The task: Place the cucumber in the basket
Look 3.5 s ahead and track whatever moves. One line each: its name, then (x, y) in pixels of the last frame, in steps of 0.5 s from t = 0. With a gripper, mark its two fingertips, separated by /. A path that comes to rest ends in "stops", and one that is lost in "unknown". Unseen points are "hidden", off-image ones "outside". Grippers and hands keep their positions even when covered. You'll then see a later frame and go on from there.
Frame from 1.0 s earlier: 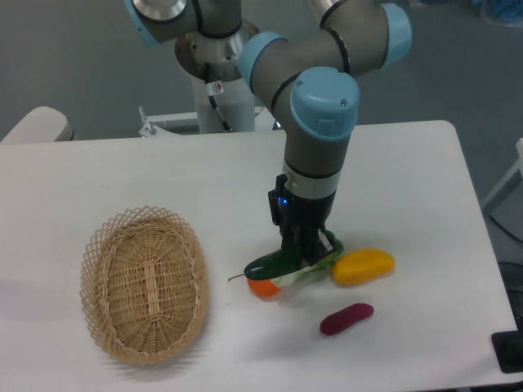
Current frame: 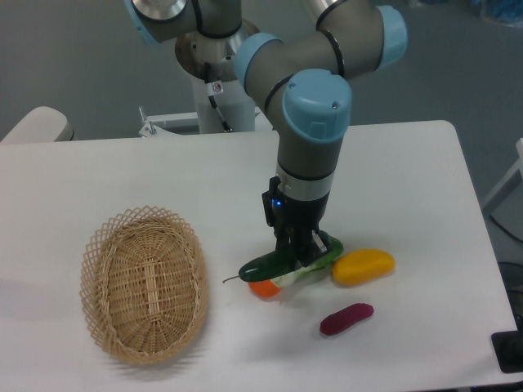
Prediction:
dark green cucumber: (285, 260) (243, 260) (194, 255) (156, 266) (143, 270) (144, 276) stops
gripper: (292, 264)/(287, 258) (247, 264)/(241, 258) (201, 253)/(194, 249) (162, 267)/(153, 263) (149, 273)/(141, 270) (162, 281)/(125, 263) (185, 295)/(141, 279) (277, 284)/(237, 257)

